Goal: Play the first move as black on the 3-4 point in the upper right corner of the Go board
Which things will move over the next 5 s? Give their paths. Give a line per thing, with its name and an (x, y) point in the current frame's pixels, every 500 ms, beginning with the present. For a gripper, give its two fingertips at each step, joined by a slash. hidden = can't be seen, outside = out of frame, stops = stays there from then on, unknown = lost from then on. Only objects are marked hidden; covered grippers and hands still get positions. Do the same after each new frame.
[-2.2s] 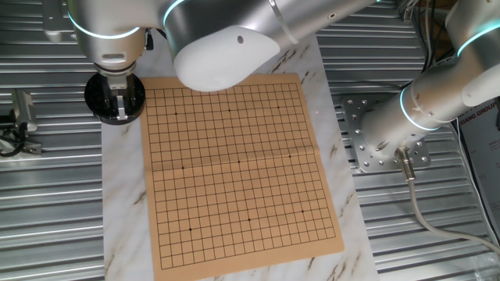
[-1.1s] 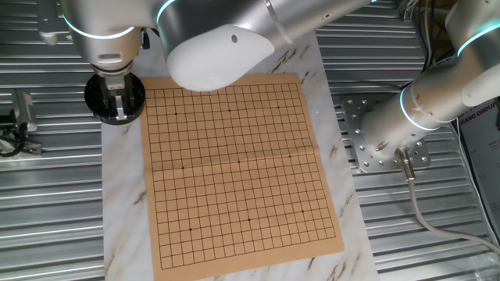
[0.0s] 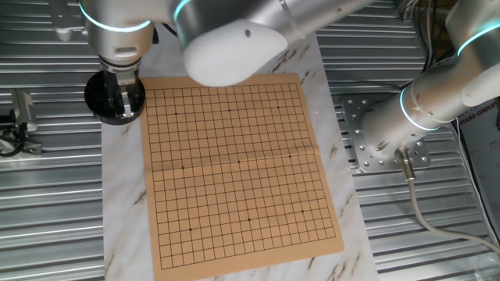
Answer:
black Go stone: (126, 108) (126, 108) (125, 108) (128, 112) (137, 114) (145, 124) (147, 130) (149, 137) (150, 144) (152, 151) (150, 155)
gripper: (122, 113)/(122, 112) (122, 114)/(121, 112) (121, 114)/(120, 113) (123, 115)/(123, 114) (131, 117)/(130, 115) (136, 123)/(136, 122) (141, 129)/(140, 127) (144, 137)/(144, 135) (146, 145)/(146, 143) (144, 148)/(144, 146) (141, 152)/(141, 151)

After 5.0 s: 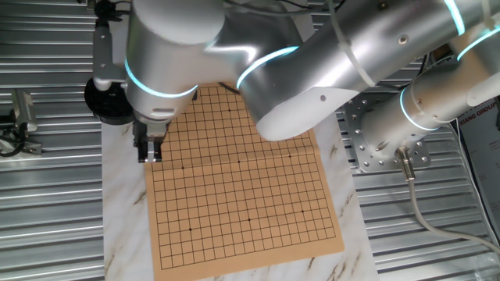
black Go stone: (150, 155) (150, 156) (150, 156) (150, 157) (151, 157) (151, 158) (150, 158) (152, 158) (155, 157) (159, 156) (163, 165)
gripper: (144, 150)/(144, 148) (141, 152)/(141, 151) (141, 153)/(141, 151) (142, 152)/(141, 151) (142, 152)/(142, 150) (142, 152)/(142, 151) (142, 152)/(142, 150) (141, 152)/(140, 151) (142, 152)/(142, 151) (147, 151)/(146, 149) (152, 158)/(152, 157)

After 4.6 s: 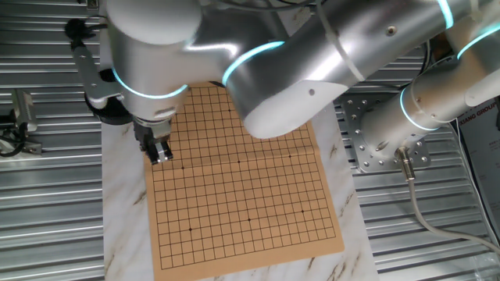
black Go stone: (160, 155) (163, 168) (176, 181) (181, 189) (185, 197) (190, 202) (194, 206) (196, 211) (198, 215) (199, 217) (199, 219)
gripper: (150, 152)/(149, 151) (154, 164)/(153, 162) (164, 174)/(164, 173) (170, 182)/(170, 181) (173, 190)/(172, 188) (179, 191)/(178, 189) (181, 196)/(180, 195) (183, 200)/(183, 198) (185, 202)/(185, 201) (186, 206)/(186, 204) (186, 207)/(186, 205)

